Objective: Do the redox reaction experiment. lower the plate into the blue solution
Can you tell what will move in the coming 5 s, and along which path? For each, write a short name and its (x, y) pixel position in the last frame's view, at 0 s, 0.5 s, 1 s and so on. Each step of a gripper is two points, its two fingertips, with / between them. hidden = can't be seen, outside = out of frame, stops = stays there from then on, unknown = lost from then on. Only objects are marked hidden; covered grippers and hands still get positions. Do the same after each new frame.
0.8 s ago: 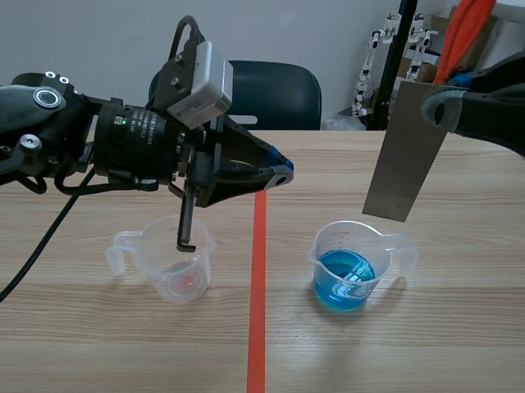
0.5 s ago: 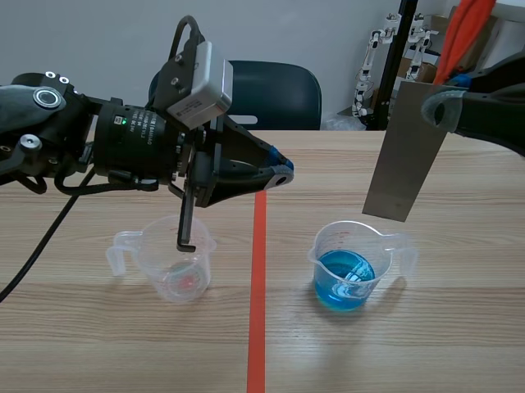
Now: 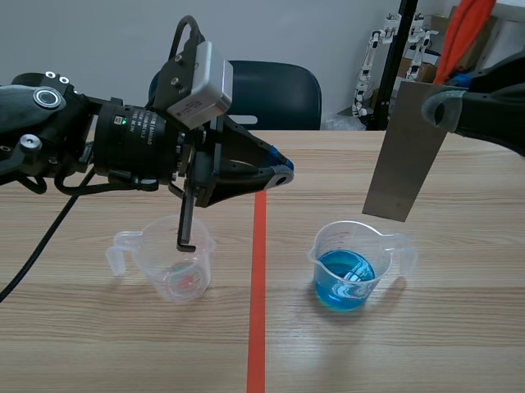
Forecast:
metal plate with red ribbon loop: (409, 146) (401, 151) (394, 155) (384, 171) (372, 192) (360, 208) (347, 222) (336, 246) (336, 251) (346, 249) (354, 245)
robot's left gripper: (286, 173)/(286, 173) (279, 176)/(279, 176) (154, 225)/(154, 225) outside outside outside outside (90, 391)/outside (88, 391)/outside (85, 387)/outside (86, 382)/outside
robot's right gripper: (438, 102)/(438, 102) (438, 102)/(438, 101) (427, 114)/(427, 113) (402, 143)/(402, 143) (391, 157)/(391, 157) (374, 177)/(374, 177) (359, 195)/(359, 194) (341, 226)/(341, 225) (343, 232)/(343, 232) (352, 232)/(352, 231) (363, 225)/(363, 225)

